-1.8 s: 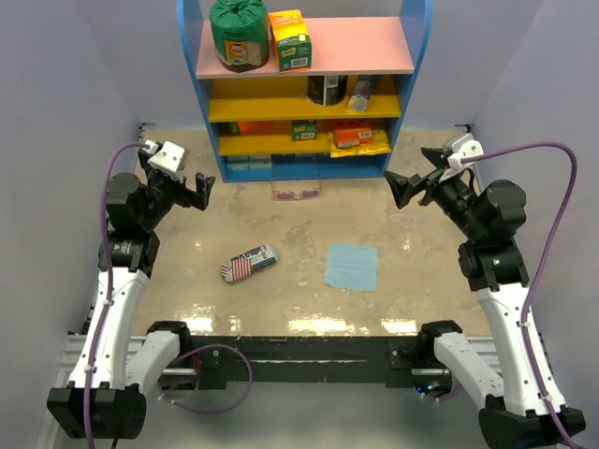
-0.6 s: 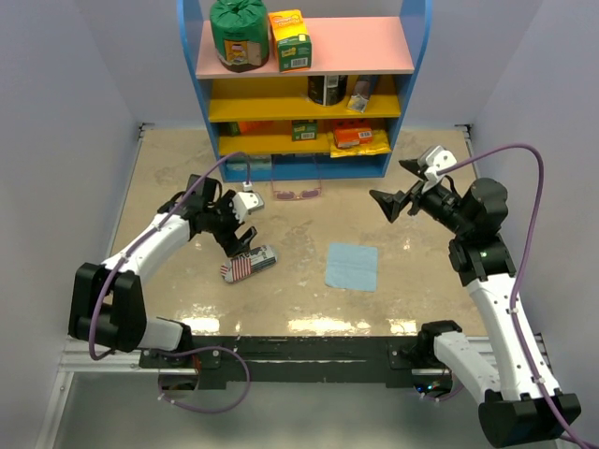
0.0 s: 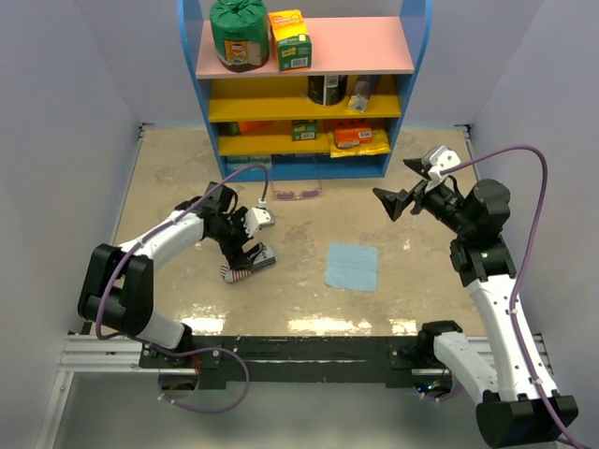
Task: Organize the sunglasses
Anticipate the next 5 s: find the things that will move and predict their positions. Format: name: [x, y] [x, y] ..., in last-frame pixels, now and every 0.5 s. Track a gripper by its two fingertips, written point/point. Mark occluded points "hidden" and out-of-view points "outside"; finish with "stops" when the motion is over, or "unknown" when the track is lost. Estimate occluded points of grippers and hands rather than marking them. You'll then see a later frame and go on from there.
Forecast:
flag and newsprint glasses case: [249, 264] [249, 264] [258, 245] [307, 219] [324, 216] [326, 219] stops
robot's left gripper: [242, 243]/[252, 268] [242, 254]/[251, 279] [249, 250]/[255, 267] [307, 191]/[307, 214] [323, 219]/[321, 240] stops
robot's right gripper: [375, 187]/[404, 160] [377, 186]/[407, 160] [373, 194]/[399, 163] [347, 236]/[351, 197] [335, 240]/[339, 204] [328, 235]/[333, 205] [327, 235]/[332, 204] [327, 240]/[330, 206] [326, 237]/[330, 205] stops

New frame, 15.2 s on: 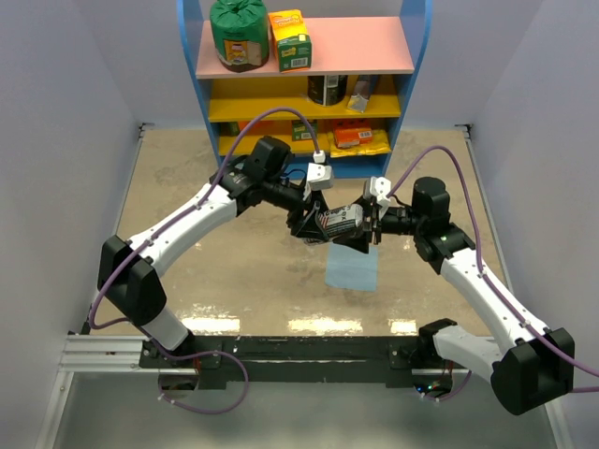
robot's left gripper: [330, 217]/[329, 236] [329, 214]/[328, 232] [328, 211]/[327, 229] [326, 211]/[326, 227] [326, 209]/[325, 225] [325, 209]/[324, 224] [323, 207]/[323, 221] [309, 192]/[312, 203] [305, 194]/[309, 202] [306, 194]/[310, 201] [312, 201]/[315, 212]
robot's right gripper: [333, 239]/[336, 215] [334, 238]/[337, 214] [334, 238]/[338, 214] [334, 238]/[338, 214] [334, 238]/[338, 213] [335, 238]/[338, 214] [335, 238]/[338, 213] [336, 241]/[339, 219] [337, 238]/[341, 218] [335, 231]/[341, 215] [339, 224]/[343, 211]

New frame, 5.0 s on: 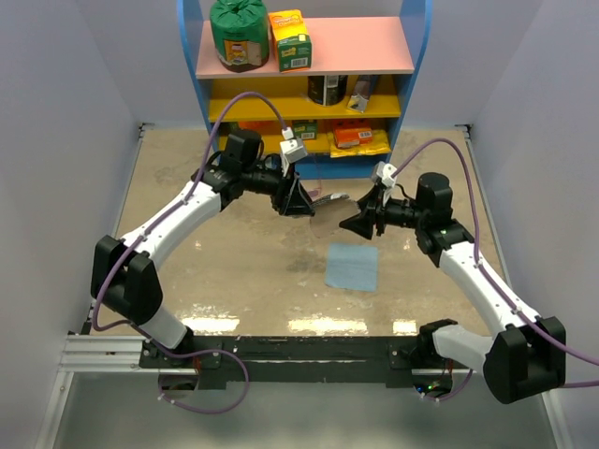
flag and newsprint glasses case: [332, 215] [327, 214] [316, 210] [305, 205] [289, 207] [279, 231] [277, 239] stops
robot's left gripper: [312, 202]/[315, 212] [311, 201]/[311, 202] [309, 200]/[309, 201] [299, 190]/[299, 191] [278, 196]/[278, 196] [270, 218]/[270, 218] [272, 225]/[272, 226] [273, 222]/[275, 232] [271, 203]/[280, 229] [286, 198]/[295, 227] [318, 215]/[323, 239]
robot's right gripper: [339, 224]/[343, 211] [338, 223]/[343, 213] [333, 233]/[340, 205] [334, 232]/[342, 202] [337, 225]/[348, 195] [342, 215]/[358, 186] [343, 213]/[359, 185] [343, 213]/[359, 185] [343, 212]/[360, 184] [356, 215]/[370, 191] [366, 238]/[376, 221]

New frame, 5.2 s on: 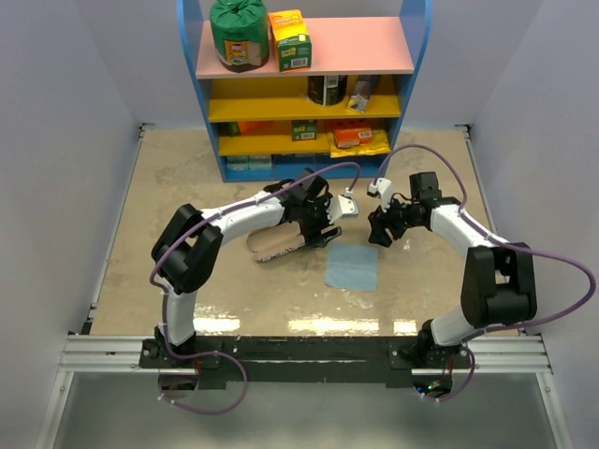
light blue cleaning cloth: [352, 267] [352, 267] [352, 267] [352, 267] [353, 266] [354, 265] [354, 251] [356, 247] [357, 252] stops
robot's left gripper: [321, 224]/[325, 246] [325, 235]/[330, 254] [331, 236]/[335, 251] [334, 239]/[336, 249] [335, 243]/[335, 246] [335, 245]/[335, 245] [341, 226]/[341, 226] [333, 237]/[333, 237] [337, 238]/[337, 238] [337, 243]/[337, 243] [337, 249]/[337, 249]
robot's right gripper: [369, 240]/[379, 227] [370, 247]/[378, 237] [372, 251]/[377, 243] [373, 255]/[376, 250] [374, 255]/[375, 252] [375, 250]/[375, 250] [375, 229]/[375, 229] [376, 235]/[376, 234] [378, 241]/[378, 241] [379, 244]/[379, 244] [379, 248]/[379, 248]

